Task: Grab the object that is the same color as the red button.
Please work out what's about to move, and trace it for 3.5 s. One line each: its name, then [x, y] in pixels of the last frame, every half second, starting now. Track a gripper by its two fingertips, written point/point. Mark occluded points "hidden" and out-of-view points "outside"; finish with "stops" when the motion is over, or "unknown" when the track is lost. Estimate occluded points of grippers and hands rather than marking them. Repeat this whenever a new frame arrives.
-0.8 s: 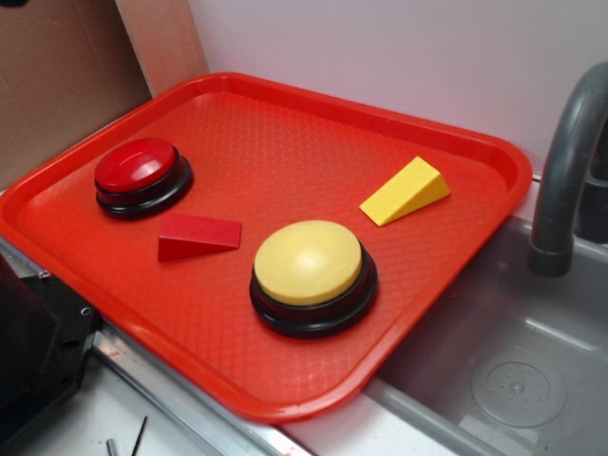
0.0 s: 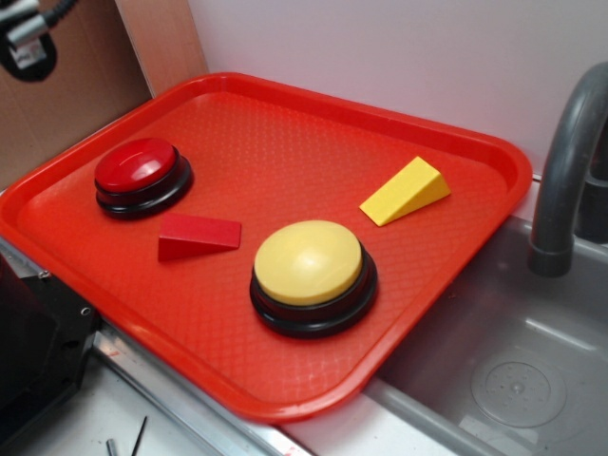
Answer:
red wedge block: [197, 236] [197, 236] [197, 236] [197, 236] [197, 236] [194, 222] [190, 200] [187, 182]
robot's right gripper: [11, 32]/[46, 58] [48, 89]/[64, 134] [89, 144]/[100, 192] [141, 176]/[149, 226] [172, 198]/[175, 251] [180, 218]/[180, 266] [182, 223]/[181, 260] [156, 159]/[168, 193]

